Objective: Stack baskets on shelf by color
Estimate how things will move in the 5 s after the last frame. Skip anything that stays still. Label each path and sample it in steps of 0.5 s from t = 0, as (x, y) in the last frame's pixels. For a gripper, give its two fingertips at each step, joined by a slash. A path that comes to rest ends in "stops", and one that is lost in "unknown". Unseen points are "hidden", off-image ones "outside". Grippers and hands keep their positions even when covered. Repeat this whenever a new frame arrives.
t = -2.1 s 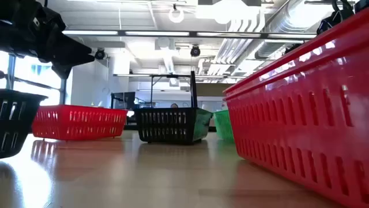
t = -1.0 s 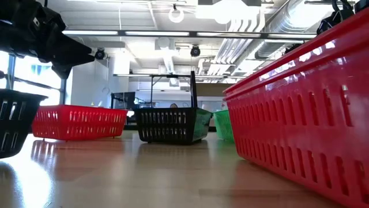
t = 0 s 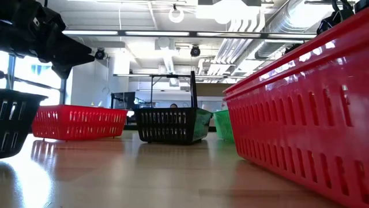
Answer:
black plastic basket: (173, 125) (173, 125) (173, 125) (173, 125) (173, 125) (173, 125) (173, 125) (172, 124) (168, 119) (165, 116) (177, 87)
robot's left gripper: (95, 59)/(92, 53) (95, 58)/(93, 51) (98, 31)/(95, 20) outside outside (172, 12)/outside (169, 68)/(163, 60) (163, 107)/(155, 104) (157, 124)/(151, 125) (154, 124)/(154, 124) (175, 77)/(175, 77)

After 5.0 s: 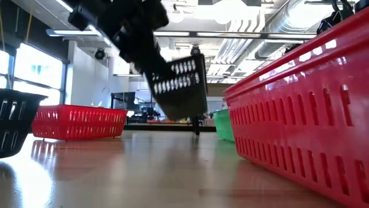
black plastic basket: (177, 87) (195, 42) (202, 21) (200, 23) (200, 28) (205, 34) (209, 41) (210, 55) (210, 68) (209, 70) (211, 73)
robot's left gripper: (175, 77)/(175, 77) (199, 26)/(199, 26) (206, 14)/(206, 14) (202, 17)/(202, 17) (200, 19)/(200, 19) (201, 8)/(201, 8) (212, 32)/(212, 32) (217, 60)/(217, 60) (211, 68)/(211, 68) stops
robot's right gripper: (285, 54)/(283, 60) (285, 54)/(283, 60) (285, 54)/(283, 60) (285, 53)/(283, 61) (284, 46)/(283, 55) (284, 37)/(282, 46) (283, 40)/(282, 49) (283, 48)/(283, 56) stops

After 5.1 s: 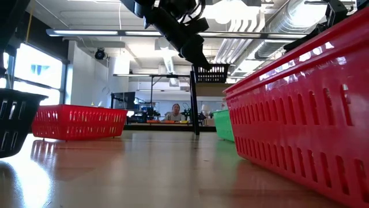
robot's left gripper: (209, 69)/(210, 69) (206, 63)/(208, 63) (200, 40)/(204, 38) (189, 23)/(193, 20) (186, 28)/(189, 24) stops
robot's right gripper: (283, 49)/(283, 57) (284, 43)/(283, 52) (287, 27)/(285, 36) (305, 22)/(302, 33) (356, 42)/(350, 52) outside outside outside outside outside (365, 41)/(365, 41)

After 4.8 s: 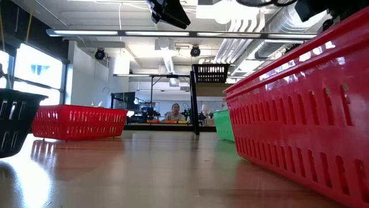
green plastic basket: hidden (324, 38) (308, 33) (293, 44) (293, 52) (293, 59) hidden hidden hidden hidden hidden
robot's left gripper: (186, 28)/(189, 25) (186, 28)/(189, 25) (186, 28)/(189, 25) (185, 29)/(188, 26) (185, 29)/(188, 26) (185, 29)/(188, 26) (185, 29)/(188, 26) (185, 29)/(188, 26) (185, 29)/(188, 26) (185, 29)/(188, 26) (177, 37)/(180, 34)
robot's right gripper: outside (332, 15)/(332, 15) (312, 21)/(312, 21) (295, 36)/(295, 36) (302, 48)/(302, 48) (306, 52)/(306, 52) (306, 63)/(306, 63) (304, 69)/(304, 69) (303, 70)/(301, 69) (299, 64)/(297, 64) (288, 50)/(288, 50)

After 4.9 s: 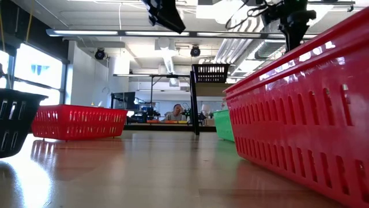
red plastic basket: (79, 122) (79, 122) (79, 122) (79, 122) (79, 122) (79, 122) (89, 112) (115, 87) (140, 61) (153, 47) (155, 50)
robot's left gripper: (182, 33)/(184, 30) (158, 45)/(156, 42) (121, 56)/(117, 53) (93, 67)/(96, 64) (73, 87)/(79, 87) (66, 107)/(74, 108) (65, 117)/(73, 117) (84, 108)/(85, 108) (128, 65)/(128, 65) (138, 41)/(138, 41) (139, 53)/(139, 53)
robot's right gripper: (292, 54)/(290, 54) (279, 34)/(280, 36) (280, 27)/(280, 29) (282, 20)/(281, 23) (281, 18)/(281, 21) (277, 17)/(277, 20) (276, 16)/(276, 20) (274, 12)/(272, 16) outside outside (181, 0)/(177, 2)

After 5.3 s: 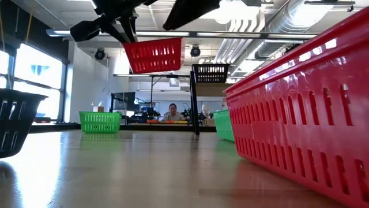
red plastic basket: (155, 55) (161, 55) (165, 55) (171, 63) (183, 71) (190, 66) (193, 55) (200, 43) (221, 23) (232, 37) (242, 51)
robot's left gripper: (139, 53)/(139, 53) (142, 51)/(143, 51) (145, 50)/(145, 50) (140, 52)/(149, 47) (141, 57)/(150, 50) (145, 53)/(151, 49) (149, 47)/(152, 42) (144, 54)/(148, 50) stops
robot's right gripper: (172, 27)/(168, 28) (170, 47)/(168, 47) (175, 54)/(175, 54) (176, 54)/(176, 54) (195, 63)/(195, 63) (198, 47)/(198, 47) (195, 37)/(195, 37) (203, 29)/(203, 29) (228, 16)/(228, 16) (250, 18)/(250, 18) (260, 45)/(260, 45)

